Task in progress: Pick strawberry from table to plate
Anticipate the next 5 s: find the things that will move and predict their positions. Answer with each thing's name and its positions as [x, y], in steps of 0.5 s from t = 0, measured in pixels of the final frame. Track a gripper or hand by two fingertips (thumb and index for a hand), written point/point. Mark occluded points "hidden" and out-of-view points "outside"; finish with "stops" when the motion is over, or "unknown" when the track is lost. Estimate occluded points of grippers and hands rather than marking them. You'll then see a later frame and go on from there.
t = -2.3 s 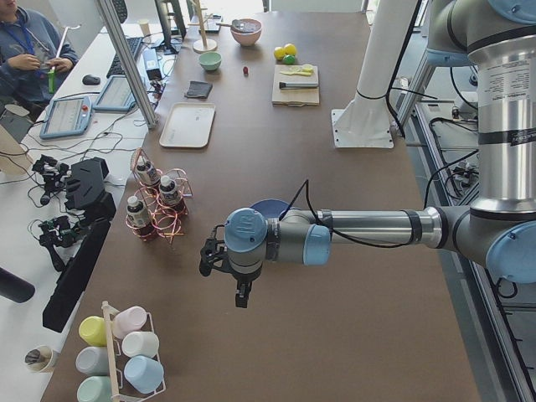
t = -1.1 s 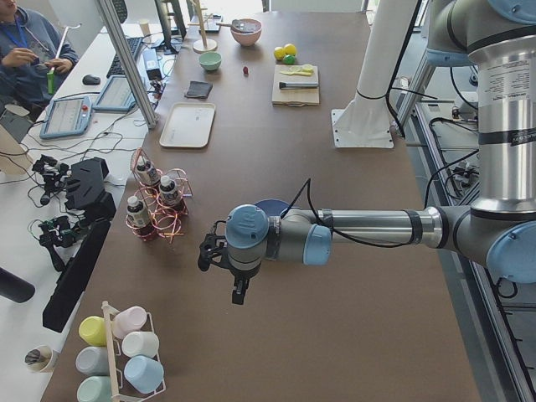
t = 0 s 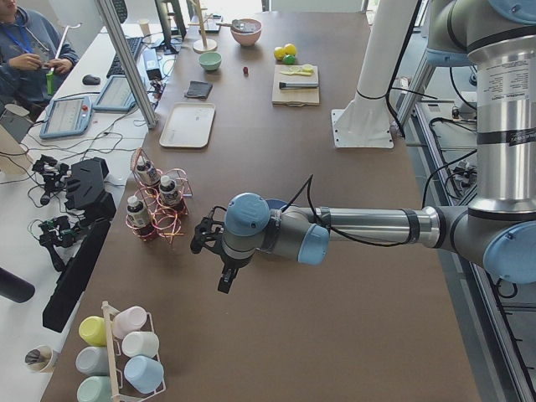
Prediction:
blue plate: [271, 224] [271, 224] [271, 224] [271, 224] [271, 224] [271, 224] [271, 224] [272, 223] [272, 218] [261, 185] [249, 151]
hand on the left: [39, 57]/[42, 63] [38, 57]/[40, 62] [36, 57]/[38, 62] [31, 50]/[33, 55] [26, 44]/[28, 49] [14, 25]/[16, 26] [7, 12]/[10, 10] [6, 13]/[9, 10] [4, 12]/[6, 10] [9, 10]/[13, 10] [13, 8]/[19, 9]
robot's left gripper: [225, 285]/[237, 256] [218, 281]/[233, 253] [211, 273]/[229, 248] [208, 261]/[227, 238] [223, 258]/[236, 234] [244, 262]/[253, 238] [258, 263]/[265, 240] [261, 258]/[265, 244] [263, 246]/[264, 245] [244, 213]/[244, 212] [234, 173]/[234, 173]
robot's right gripper: [263, 13]/[262, 7] [263, 13]/[262, 7] [261, 12]/[260, 5] [257, 12]/[255, 5] [256, 19]/[255, 13] stops

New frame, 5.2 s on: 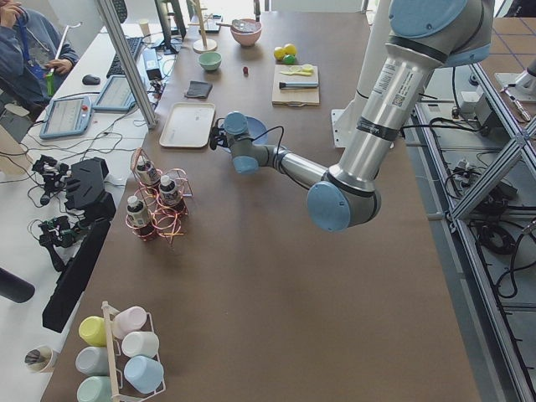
blue plate: [244, 135] [248, 128] [253, 122] stops
hand on the left: [16, 8]/[23, 9] [29, 25]/[35, 28] [42, 43]/[48, 48] [76, 67]/[82, 69] [92, 77]/[100, 79] [92, 76]/[100, 78] [92, 76]/[100, 78] [92, 75]/[100, 78] [96, 64]/[104, 64] [104, 49]/[112, 46] [116, 48]/[127, 46]
robot's left gripper: [238, 157]/[238, 157] [245, 139]/[245, 138] [251, 137]/[251, 137] [249, 138]/[250, 134] [244, 148]/[250, 132] [223, 177]/[236, 160] [221, 225]/[236, 204] [226, 253]/[239, 230] stops
robot's right gripper: [257, 23]/[255, 16] [257, 23]/[255, 16] [257, 24]/[255, 16] [256, 26]/[255, 18] [254, 33]/[254, 25] [251, 41]/[251, 32] [246, 51]/[247, 42] [242, 67]/[244, 59] [242, 73]/[244, 65] [243, 74]/[244, 69] [240, 76]/[241, 73]

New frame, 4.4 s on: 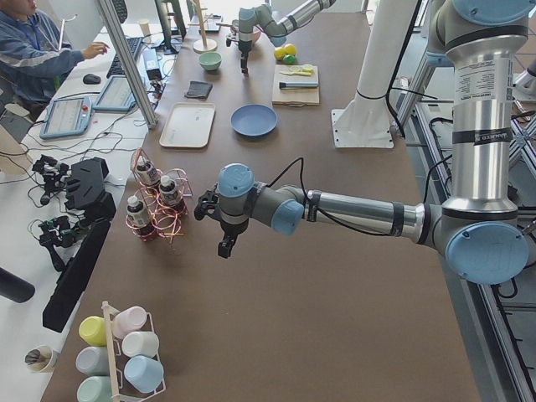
red strawberry: [245, 70] [242, 72] [245, 84] [249, 97] [252, 110] [254, 118] [255, 124] [255, 122] stops
hand on the left: [101, 49]/[109, 46] [115, 48]/[125, 45] [110, 56]/[120, 55] [102, 65]/[111, 65] [94, 75]/[102, 76] [79, 65]/[85, 68] [62, 49]/[66, 54] [59, 64]/[64, 68] [57, 79]/[62, 81] stops
hand on the right: outside outside outside outside [56, 60]/[54, 66] [56, 61]/[54, 66] [55, 61]/[53, 66] [54, 60]/[51, 65] [53, 60]/[50, 64] [51, 54]/[47, 58] [49, 46]/[45, 51]
robot's left gripper: [227, 254]/[240, 231] [227, 254]/[240, 231] [227, 254]/[240, 231] [227, 254]/[240, 231] [228, 254]/[240, 231] [231, 256]/[243, 232] [233, 259]/[244, 235] [233, 259]/[244, 235] [233, 261]/[244, 236] [239, 268]/[248, 242] [244, 272]/[250, 246]
robot's right gripper: [243, 74]/[244, 68] [242, 75]/[243, 72] [236, 84]/[238, 82] [240, 102]/[243, 99] [248, 114]/[252, 111] [251, 125]/[255, 122] [251, 128]/[256, 123] [245, 122]/[253, 112] [232, 102]/[240, 92] [221, 69]/[227, 60] [230, 34]/[232, 24]

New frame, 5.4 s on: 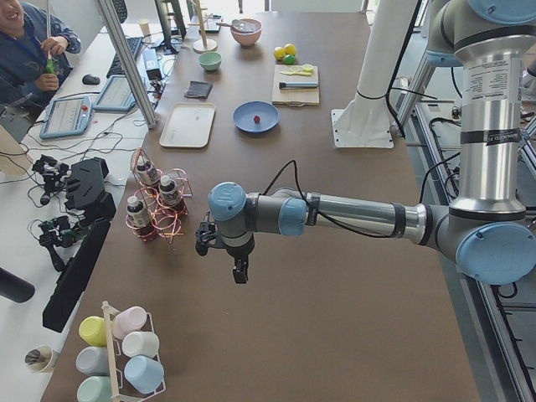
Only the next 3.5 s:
hand on the left: [53, 75]/[58, 79] [66, 66]/[72, 70] [72, 62]/[78, 66] [77, 59]/[84, 63] stops
hand on the right: [47, 40]/[43, 46] [42, 30]/[39, 34] [46, 28]/[42, 33] [51, 28]/[46, 33] [52, 33]/[46, 37] [52, 35]/[46, 38] [51, 33]/[45, 35] [50, 30]/[44, 33]
robot's left gripper: [244, 279]/[247, 251] [241, 285]/[241, 255] [241, 289]/[241, 259] stops
robot's right gripper: [241, 15]/[240, 6] [255, 8]/outside [262, 9]/outside stops

